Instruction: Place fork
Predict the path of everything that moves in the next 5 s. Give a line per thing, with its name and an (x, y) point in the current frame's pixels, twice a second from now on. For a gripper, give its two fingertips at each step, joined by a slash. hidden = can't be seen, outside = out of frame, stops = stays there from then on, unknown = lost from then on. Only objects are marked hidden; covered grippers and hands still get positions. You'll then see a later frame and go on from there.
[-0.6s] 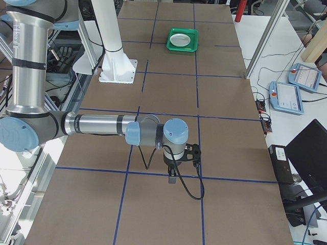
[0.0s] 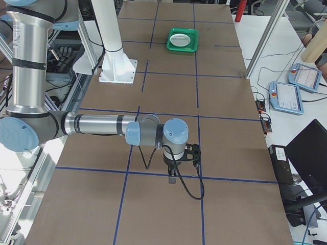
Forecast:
pale green plastic fork: (180, 40) (180, 40) (180, 40) (180, 40) (180, 40) (180, 40) (180, 40) (180, 38) (179, 36) (180, 34) (181, 33)
right gripper: outside outside (186, 26)/(186, 24) (184, 31)/(184, 29) (183, 36)/(183, 34) (181, 41)/(181, 39) (181, 41)/(181, 40) (180, 39)/(180, 38) (180, 36)/(180, 35) (181, 34)/(181, 33) (182, 33)/(182, 31)

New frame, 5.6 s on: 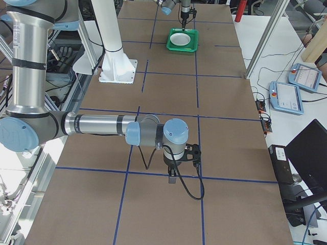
right gripper: (183, 31)/(183, 30) (187, 22)/(187, 21) (190, 14)/(190, 12) outside outside outside outside outside outside outside outside

